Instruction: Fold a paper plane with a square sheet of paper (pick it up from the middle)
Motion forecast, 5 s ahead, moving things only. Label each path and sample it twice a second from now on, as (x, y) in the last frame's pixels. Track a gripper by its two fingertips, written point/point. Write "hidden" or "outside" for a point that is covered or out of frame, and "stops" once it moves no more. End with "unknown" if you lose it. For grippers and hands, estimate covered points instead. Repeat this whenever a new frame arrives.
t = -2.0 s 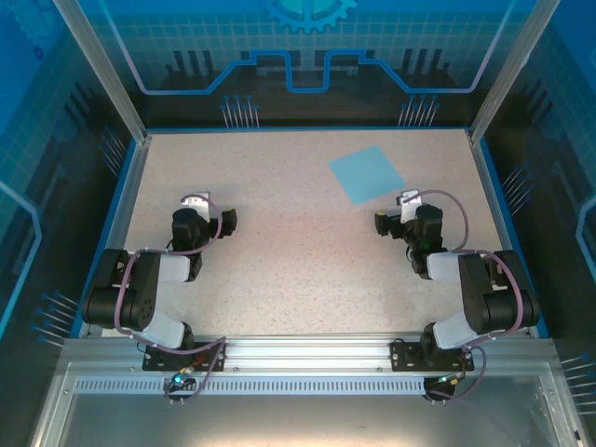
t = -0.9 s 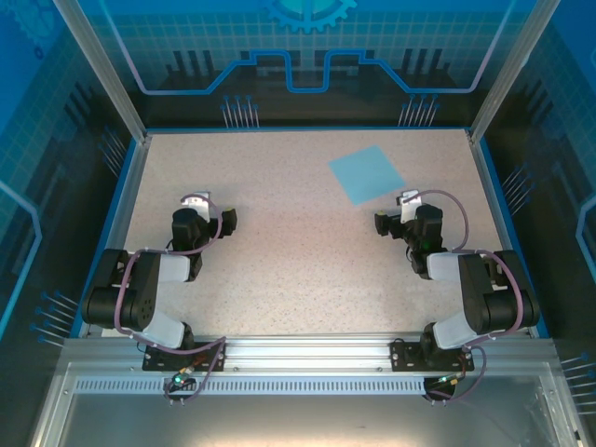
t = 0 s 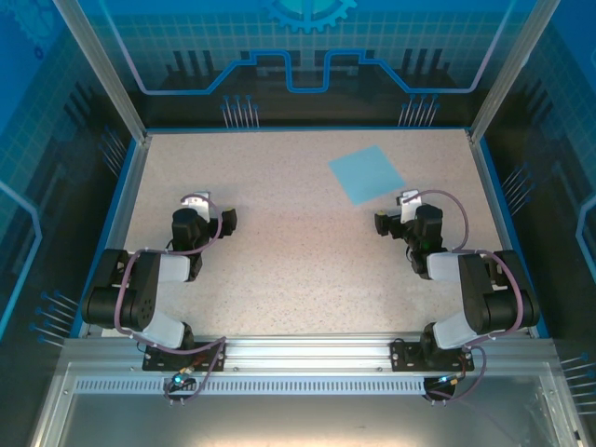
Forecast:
light blue paper sheet: (367, 174) (367, 174) (367, 174) (367, 174) (367, 174) (366, 176) (364, 188) (362, 199) (361, 206) (359, 209) (355, 216)
robot's left gripper: (199, 209)/(229, 210) (199, 209)/(229, 209) (199, 209)/(229, 210) (199, 209)/(229, 210) (193, 201)/(225, 201) (185, 193)/(212, 180) (216, 207)/(241, 195) (223, 220)/(248, 211) (241, 231)/(266, 225) (242, 225)/(267, 219) (236, 224)/(260, 216)
robot's right gripper: (381, 213)/(412, 206) (381, 213)/(412, 206) (381, 213)/(412, 206) (381, 213)/(412, 206) (380, 213)/(410, 206) (362, 165)/(387, 167) (337, 187)/(359, 193) (334, 222)/(358, 226) (331, 206)/(358, 209) (334, 214)/(361, 220) (313, 240)/(344, 243)

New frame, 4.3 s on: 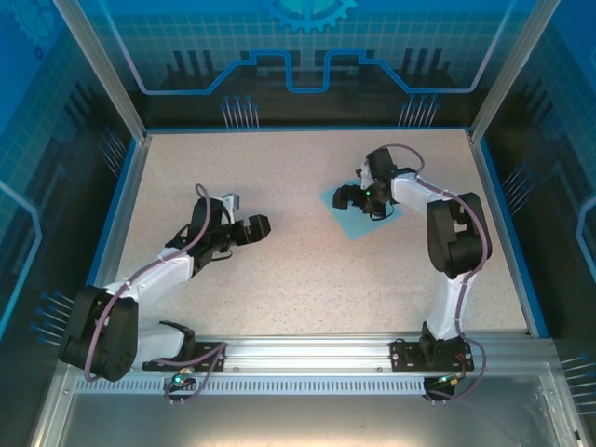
light blue paper sheet: (361, 206) (357, 213) (352, 221) (347, 228) (347, 236) (346, 244) stops
robot's left gripper: (243, 230)/(267, 224) (240, 222)/(265, 215) (233, 228)/(256, 219) (256, 241)/(280, 233) (264, 246)/(288, 239) (261, 242)/(286, 236) (268, 238)/(293, 232) (273, 241)/(298, 236) stops
robot's right gripper: (337, 206)/(363, 212) (319, 234)/(347, 240) (331, 210)/(362, 213) (338, 228)/(364, 230) (335, 252)/(361, 258) (329, 238)/(361, 240) (330, 246)/(362, 244) (328, 246)/(358, 246) (329, 246)/(354, 247) (331, 246)/(352, 245) (329, 240)/(360, 239)

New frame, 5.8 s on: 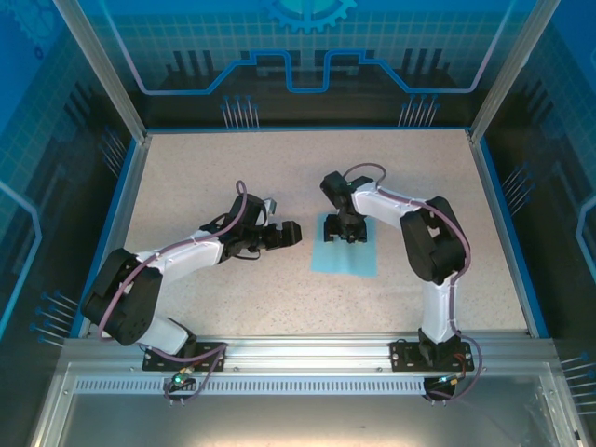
light blue paper sheet: (344, 244) (344, 245) (345, 245) (345, 245) (332, 239) (326, 240) (329, 247) (332, 253) stops
robot's left gripper: (273, 241)/(299, 236) (273, 240)/(299, 235) (273, 240)/(299, 235) (273, 240)/(299, 235) (273, 240)/(298, 235) (270, 232)/(296, 227) (281, 242)/(304, 238) (285, 243)/(306, 239) (289, 243)/(307, 240) stops
robot's right gripper: (332, 241)/(354, 241) (329, 236)/(355, 236) (328, 243)/(355, 243) (333, 243)/(350, 243) (328, 235)/(339, 236) (311, 232)/(321, 235) (327, 245)/(340, 249) (336, 254)/(355, 256) stops

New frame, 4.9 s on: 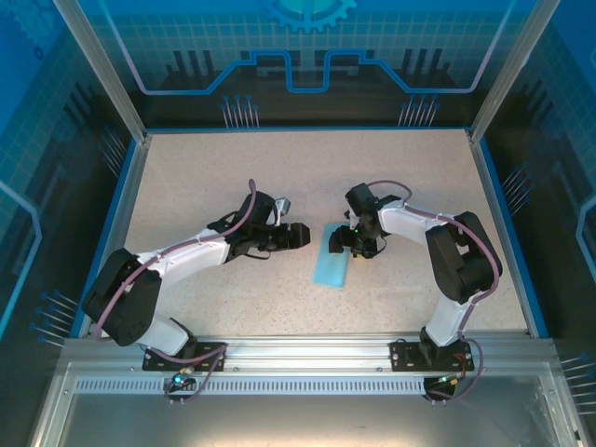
robot's left gripper: (291, 241)/(309, 238) (292, 242)/(310, 239) (292, 243)/(310, 241) (297, 243)/(309, 241) (317, 247)/(318, 247) (324, 251)/(325, 251) stops
robot's right gripper: (334, 253)/(354, 256) (334, 251)/(354, 256) (333, 252)/(353, 256) (334, 253)/(354, 256) (334, 253)/(354, 256) (335, 253)/(355, 257) (334, 253)/(355, 257) (339, 242)/(357, 245) (333, 244)/(336, 245) (338, 259)/(341, 260) (338, 257)/(342, 259)

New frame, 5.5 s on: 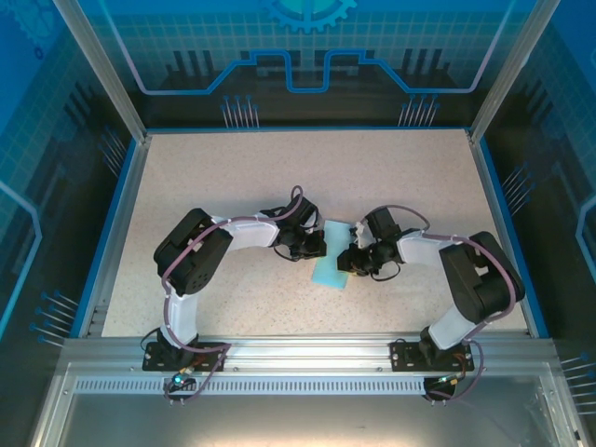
robot's right gripper: (336, 268)/(341, 270) (334, 269)/(338, 270) (334, 282)/(339, 283) (334, 278)/(339, 279) (338, 285)/(342, 286) (337, 257)/(342, 258) (340, 260)/(344, 262) (341, 248)/(345, 250) (343, 247)/(348, 250) (341, 239)/(345, 241) (343, 241)/(348, 244)

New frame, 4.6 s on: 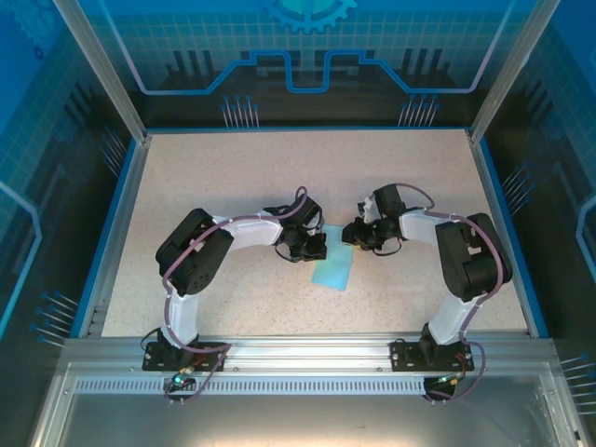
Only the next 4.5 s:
robot's left gripper: (323, 259)/(323, 259) (323, 259)/(323, 259) (323, 259)/(323, 259) (323, 259)/(323, 259) (323, 259)/(323, 259) (325, 240)/(332, 239) (331, 242)/(333, 241) (329, 247)/(329, 247) stops
robot's right gripper: (342, 241)/(346, 243) (342, 238)/(347, 240) (341, 234)/(345, 236) (343, 227)/(348, 229) (344, 230)/(349, 233) (347, 216)/(354, 219) (348, 241)/(352, 243) (346, 251)/(348, 252) (343, 237)/(346, 239) (344, 240)/(346, 241)

